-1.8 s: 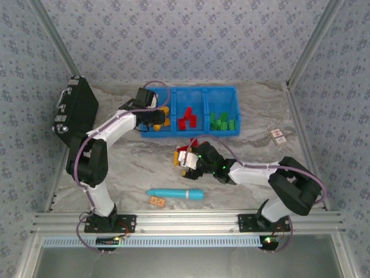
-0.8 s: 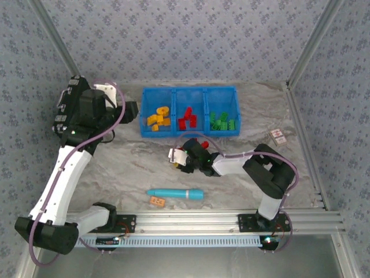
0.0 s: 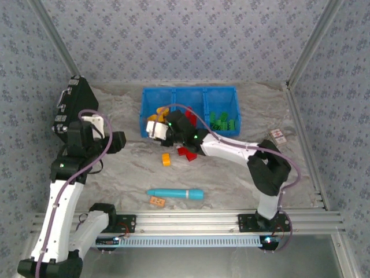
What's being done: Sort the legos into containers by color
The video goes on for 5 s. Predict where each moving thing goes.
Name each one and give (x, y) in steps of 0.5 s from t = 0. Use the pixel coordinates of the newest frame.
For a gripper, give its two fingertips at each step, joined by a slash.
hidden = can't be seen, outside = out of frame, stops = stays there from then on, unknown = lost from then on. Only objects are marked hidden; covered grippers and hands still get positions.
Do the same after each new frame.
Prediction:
rounded yellow lego brick: (166, 159) (166, 159) (166, 159) (166, 159) (166, 159) (166, 159) hidden hidden (155, 127) stops
robot's left gripper: (106, 136)/(122, 135) (113, 153)/(126, 149) (132, 163)/(145, 159) (147, 160)/(161, 158) (157, 157)/(171, 156) (162, 159)/(169, 159) (164, 138)/(170, 138) (147, 116)/(154, 116) (149, 115)/(160, 115) (148, 108)/(160, 108) (147, 111)/(159, 111)
robot's right gripper: (155, 134)/(157, 129) (151, 123)/(152, 119) (150, 126)/(153, 115) (165, 115)/(171, 101) (202, 135)/(211, 124) (211, 142)/(222, 133) (215, 143)/(226, 140) (199, 147)/(211, 144) (183, 157)/(194, 151) (180, 157)/(191, 150) (187, 157)/(198, 149)

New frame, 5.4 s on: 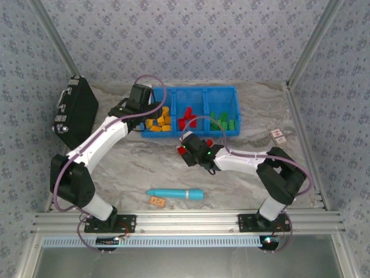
narrow red lego brick: (208, 145) (208, 144) (207, 144) (206, 146) (205, 148) hidden hidden hidden hidden hidden (190, 116)
robot's left gripper: (145, 108)/(158, 108) (145, 110)/(158, 109) (143, 111)/(157, 111) (142, 114)/(156, 114) (141, 115)/(155, 114) (126, 112)/(141, 112) (104, 121)/(127, 125) (107, 126)/(131, 133) (111, 129)/(132, 134) (131, 142)/(147, 140) (157, 148)/(173, 149)
robot's right gripper: (188, 155)/(200, 147) (190, 153)/(203, 146) (191, 151)/(201, 144) (200, 164)/(211, 158) (210, 147)/(223, 146) (210, 143)/(221, 151) (203, 145)/(213, 154) (208, 151)/(212, 154) (210, 148)/(215, 149) (193, 103)/(198, 103) (187, 106)/(195, 103)

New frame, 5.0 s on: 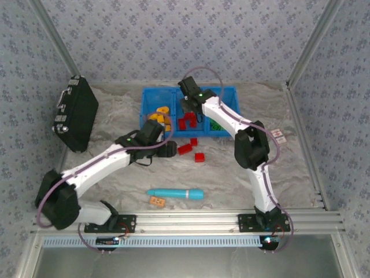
long red lego brick: (184, 149) hidden hidden hidden (184, 145) (185, 118) (185, 112) (184, 110) stops
robot's left gripper: (157, 148)/(173, 149) (175, 139)/(188, 148) (179, 142)/(190, 152) (183, 147)/(189, 153) (183, 142)/(188, 145) (182, 102)/(188, 105) (180, 102)/(188, 105) (163, 95)/(175, 100) (114, 123)/(132, 126) (113, 121)/(131, 125) (111, 122)/(129, 126)
robot's right gripper: (187, 105)/(195, 103) (203, 100)/(216, 97) (219, 118)/(233, 113) (222, 118)/(236, 114) (227, 139)/(243, 134) (211, 166)/(224, 155) (205, 170)/(213, 155) (201, 166)/(206, 151) (198, 161)/(201, 145) (199, 165)/(200, 154) (199, 162)/(199, 157)

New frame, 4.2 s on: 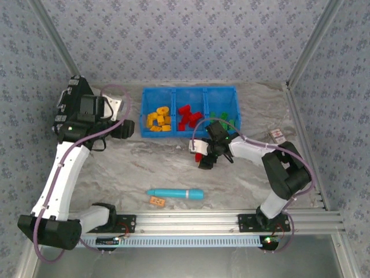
square red lego brick: (199, 157) (198, 155) (196, 153) (193, 142) hidden hidden hidden hidden hidden hidden hidden
robot's left gripper: (113, 123)/(131, 126) (112, 121)/(131, 125) (108, 121)/(127, 125) (106, 125)/(126, 129) (129, 129)/(145, 132) (172, 147)/(187, 151) (186, 143)/(200, 145) (189, 141)/(201, 143) (189, 145)/(197, 146) (190, 144)/(196, 145) (186, 141)/(192, 143)
robot's right gripper: (199, 164)/(201, 149) (199, 164)/(200, 156) (198, 162)/(199, 156) (188, 122)/(190, 116) (186, 120)/(188, 114) (188, 113)/(194, 103) (222, 101)/(233, 92) (234, 113)/(249, 107) (236, 113)/(250, 107) (235, 113)/(249, 107) (234, 114)/(247, 109)

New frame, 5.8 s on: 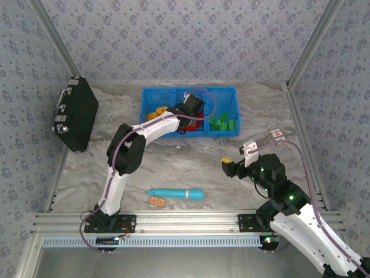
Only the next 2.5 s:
robot's left gripper: (183, 115)/(188, 116) (182, 113)/(194, 116) (133, 98)/(157, 101) (91, 153)/(113, 147) (100, 138)/(120, 134) (104, 133)/(124, 131)
robot's right gripper: (223, 158)/(240, 149) (228, 161)/(250, 153) (235, 149)/(257, 145) (238, 143)/(260, 142) (236, 145)/(257, 143) (243, 140)/(262, 138)

